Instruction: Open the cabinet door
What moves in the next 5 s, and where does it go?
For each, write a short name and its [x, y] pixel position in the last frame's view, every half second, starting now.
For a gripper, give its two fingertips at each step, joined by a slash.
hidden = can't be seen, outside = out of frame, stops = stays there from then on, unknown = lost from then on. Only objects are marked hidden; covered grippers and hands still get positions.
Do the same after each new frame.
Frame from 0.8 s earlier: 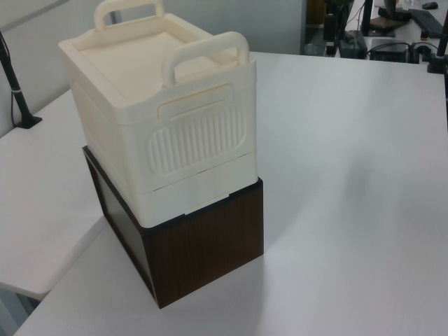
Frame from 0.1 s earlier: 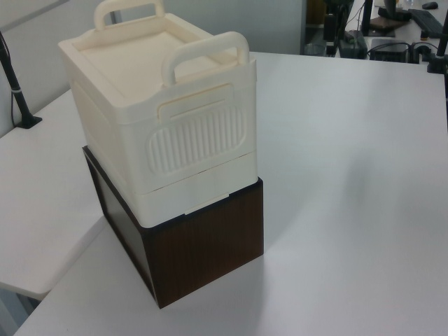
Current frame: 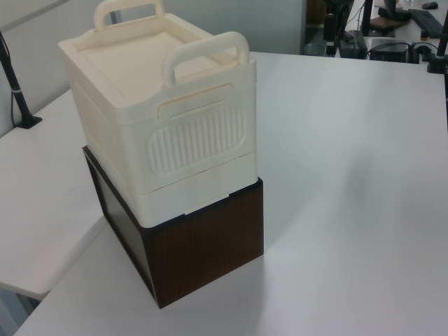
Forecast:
cream plastic cabinet door: hidden hidden hidden hidden hidden hidden hidden hidden [222, 89] [232, 82] [234, 81]
gripper: [340, 38]/[332, 53] [331, 40]/[328, 53] [307, 47]/[312, 62] [269, 70]/[282, 87] [248, 88]/[261, 103] [245, 96]/[253, 105] [246, 99]/[253, 106] [248, 101]/[251, 104] [273, 90]/[278, 95] [287, 43]/[299, 57] [298, 21]/[313, 34]

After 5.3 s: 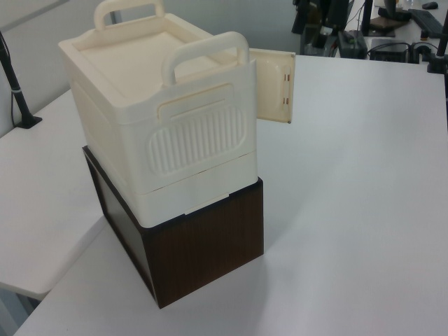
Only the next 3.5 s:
cream plastic cabinet door: [234, 81] [234, 81] [236, 72] [230, 63] [224, 59] stops
gripper: [299, 33]/[319, 46] [288, 63]/[309, 77] [281, 60]/[296, 73] [277, 38]/[282, 51] [269, 25]/[270, 37] [275, 35]/[275, 49] [312, 44]/[309, 59] [332, 34]/[325, 48]

